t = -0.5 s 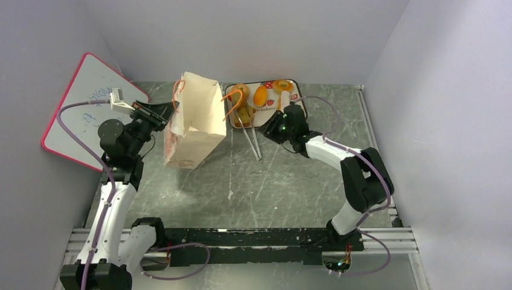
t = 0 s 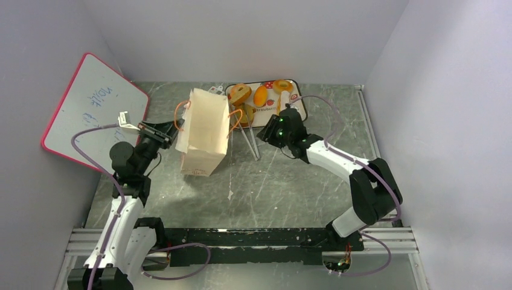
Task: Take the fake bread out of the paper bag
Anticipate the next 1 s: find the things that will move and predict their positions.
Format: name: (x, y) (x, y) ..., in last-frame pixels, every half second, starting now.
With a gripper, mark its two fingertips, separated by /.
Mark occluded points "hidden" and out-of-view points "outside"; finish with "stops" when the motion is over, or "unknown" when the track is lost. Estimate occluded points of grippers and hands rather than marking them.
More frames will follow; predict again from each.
paper bag: (204, 132) (195, 140) (184, 145)
robot's left gripper: (183, 120)/(183, 120) (174, 124)/(178, 114) (136, 119)/(149, 107)
robot's right gripper: (258, 135)/(266, 138) (258, 135)/(267, 137) (266, 125)/(281, 128)

